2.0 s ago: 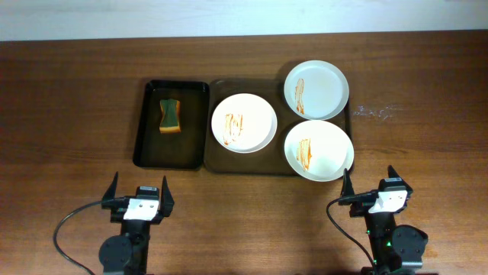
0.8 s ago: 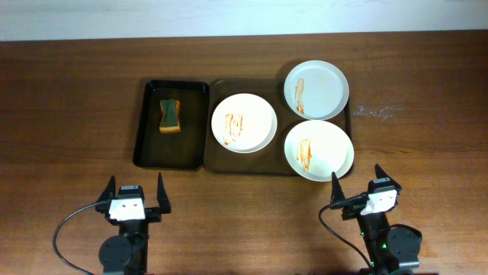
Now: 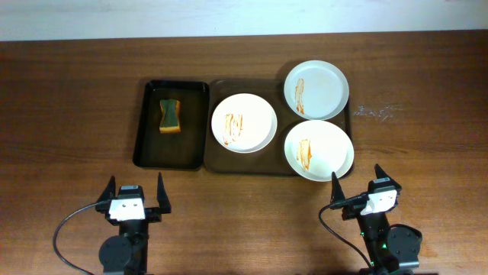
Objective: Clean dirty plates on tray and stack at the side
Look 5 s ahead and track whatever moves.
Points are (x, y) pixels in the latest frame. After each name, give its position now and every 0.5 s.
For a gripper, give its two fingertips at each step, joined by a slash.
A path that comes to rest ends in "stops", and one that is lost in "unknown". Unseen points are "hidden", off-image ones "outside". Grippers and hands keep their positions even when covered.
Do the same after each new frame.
yellow and green sponge: (170, 115) (170, 115) (170, 115) (170, 115) (170, 115) (170, 115) (170, 115) (170, 114) (170, 110) (171, 107) (178, 105)
robot's left gripper: (116, 178)/(158, 175) (116, 178)/(158, 175) (116, 178)/(158, 175) (115, 178)/(158, 174) (105, 147)/(152, 146) (132, 94)/(172, 96) (146, 104)/(173, 99) (148, 110)/(174, 106) (173, 115)/(173, 115) (174, 102)/(174, 102) (178, 101)/(178, 101)
robot's right gripper: (334, 173)/(374, 166) (334, 173)/(374, 166) (334, 173)/(374, 166) (335, 169)/(376, 160) (337, 159)/(380, 144) (310, 95)/(342, 81) (292, 102)/(321, 92) (279, 116)/(306, 115) (281, 115)/(303, 114) (275, 117)/(289, 117) (266, 125)/(275, 125)

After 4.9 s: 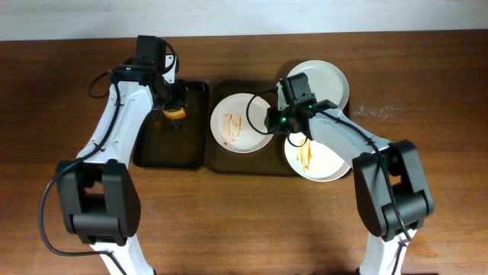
yellow and green sponge: (175, 105) (189, 102) (231, 108) (247, 126) (250, 129) (250, 130) (249, 133) (236, 129) (233, 118) (239, 130) (233, 109)
pinkish white plate: (242, 123) (240, 133) (252, 125) (255, 123) (255, 122) (254, 125) (252, 129) (252, 126) (250, 125) (250, 129) (245, 129)
robot's left gripper: (177, 102)/(177, 102) (192, 98)/(192, 98) (233, 106)/(233, 106) (250, 127)/(250, 127) (236, 118)/(236, 118) (241, 119)/(241, 119) (252, 132)/(252, 132) (234, 128)/(234, 128) (232, 116)/(232, 116) (262, 140)/(262, 140) (242, 89)/(242, 89)
robot's right gripper: (265, 122)/(275, 122) (270, 128)/(270, 128) (285, 125)/(285, 125) (284, 126)/(284, 126) (284, 126)/(284, 126) (285, 125)/(285, 125) (283, 125)/(283, 125) (282, 124)/(282, 124) (282, 124)/(282, 124) (283, 124)/(283, 124) (276, 120)/(284, 120)

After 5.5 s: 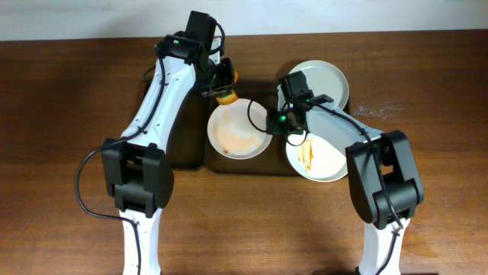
yellow and green sponge: (226, 88) (206, 81) (194, 76) (196, 77) (203, 80) (210, 83) hidden hidden hidden hidden (245, 130)
pinkish white plate: (239, 129) (261, 113) (275, 97) (272, 92) (259, 106) (246, 120) (246, 120) (249, 118) (253, 115) (254, 117) (254, 119)
robot's left gripper: (230, 87)/(230, 87) (194, 77)/(194, 77) (195, 75)/(195, 75) (198, 77)/(198, 77) (204, 80)/(204, 80) (212, 82)/(212, 82) (227, 108)/(227, 108) (244, 117)/(244, 117) (230, 118)/(230, 118) (238, 122)/(238, 122) (239, 117)/(239, 117)
robot's right gripper: (269, 127)/(269, 127) (305, 100)/(305, 100) (302, 93)/(302, 93) (289, 99)/(289, 99) (271, 126)/(281, 128) (268, 119)/(278, 117) (276, 125)/(276, 125) (282, 122)/(282, 122) stops

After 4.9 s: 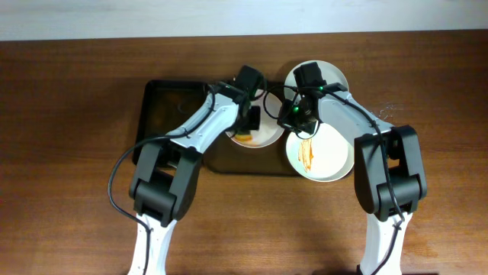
yellow and green sponge: (244, 128) (250, 136) (247, 138) (241, 136) hidden (237, 77) (216, 72) (202, 56) (200, 53) (206, 60) (212, 68)
pinkish white plate: (254, 118) (253, 120) (253, 122) (254, 125) (253, 122) (252, 121) (251, 124) (270, 107) (282, 88) (339, 88) (394, 96)
robot's left gripper: (246, 127)/(246, 127) (233, 125)/(233, 125) (256, 129)/(256, 129) (237, 136)/(237, 136) (238, 122)/(238, 122) (244, 79)/(244, 79) (215, 67)/(215, 67) (202, 51)/(202, 51) (201, 51)/(201, 51) (202, 54)/(202, 54) (214, 63)/(214, 63)
robot's right gripper: (282, 126)/(283, 126) (282, 126)/(282, 126) (282, 127)/(282, 127) (282, 127)/(282, 127) (282, 127)/(282, 127) (281, 127)/(281, 127) (276, 122)/(276, 122) (304, 95)/(305, 95) (307, 85)/(308, 85) (314, 93)/(314, 93) (435, 113)/(435, 114)

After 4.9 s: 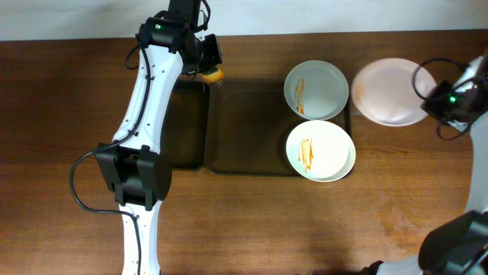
yellow and green sponge: (212, 68) (213, 68) (212, 69) (212, 70) (212, 71) (215, 83) (225, 108) (235, 133) (238, 133) (238, 129) (228, 127)
pinkish white plate: (393, 92) (394, 115) stops
cream white plate: (321, 151) (321, 151) (321, 151) (296, 147) (265, 141) (253, 138) (251, 138) (250, 139) (246, 129) (243, 121) (241, 125)
robot's left gripper: (214, 63)/(214, 63) (215, 63)/(215, 63) (215, 64)/(215, 64) (215, 66)/(215, 66) (215, 66)/(215, 66) (216, 77)/(216, 77) (238, 126)/(238, 126) (242, 127)/(242, 127) (246, 132)/(246, 132) (241, 128)/(241, 128) (227, 122)/(227, 122)
robot's right gripper: (429, 107)/(429, 107) (423, 129)/(425, 131) (383, 122)/(395, 128) (341, 158)/(351, 160) (306, 150)/(306, 150) (277, 137)/(294, 140) (279, 135)/(285, 136) (278, 136)/(279, 136) (273, 135)/(282, 136) (262, 128)/(290, 132) (270, 124)/(270, 124)

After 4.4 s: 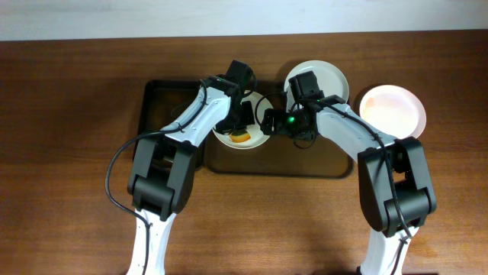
yellow and green sponge: (239, 129) (230, 127) (226, 129) (243, 146) (233, 128) (227, 122) (227, 120) (228, 118) (228, 118) (231, 121) (225, 116)
robot's left gripper: (241, 128)/(241, 128) (230, 129)/(230, 129) (229, 128)/(229, 128) (258, 154)/(258, 154) (226, 119)/(226, 119) (220, 118)/(220, 118) (221, 118)/(221, 118) (224, 113)/(224, 113) (224, 113)/(224, 113) (231, 118)/(231, 118) (223, 111)/(223, 111)
robot's right gripper: (262, 128)/(290, 132) (271, 125)/(272, 126) (272, 127)/(272, 127) (275, 127)/(275, 127) (274, 128)/(274, 128) (259, 119)/(285, 126) (259, 119)/(285, 126) (259, 119)/(285, 126) (259, 120)/(285, 126) (259, 119)/(285, 126) (260, 118)/(281, 123)

